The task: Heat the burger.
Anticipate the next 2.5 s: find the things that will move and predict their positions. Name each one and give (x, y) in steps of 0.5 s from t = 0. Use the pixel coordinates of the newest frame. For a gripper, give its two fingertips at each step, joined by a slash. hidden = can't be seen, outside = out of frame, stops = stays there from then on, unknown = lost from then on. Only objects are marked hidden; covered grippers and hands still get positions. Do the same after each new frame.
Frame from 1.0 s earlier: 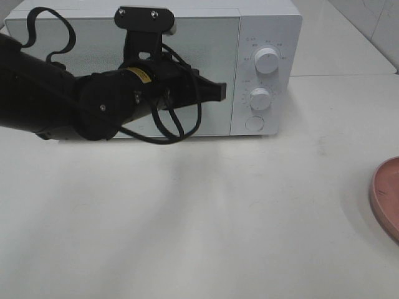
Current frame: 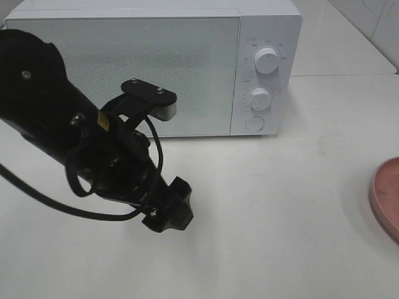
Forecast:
black robot gripper: (183, 226)/(190, 219) (125, 218)/(133, 210) outside outside outside outside

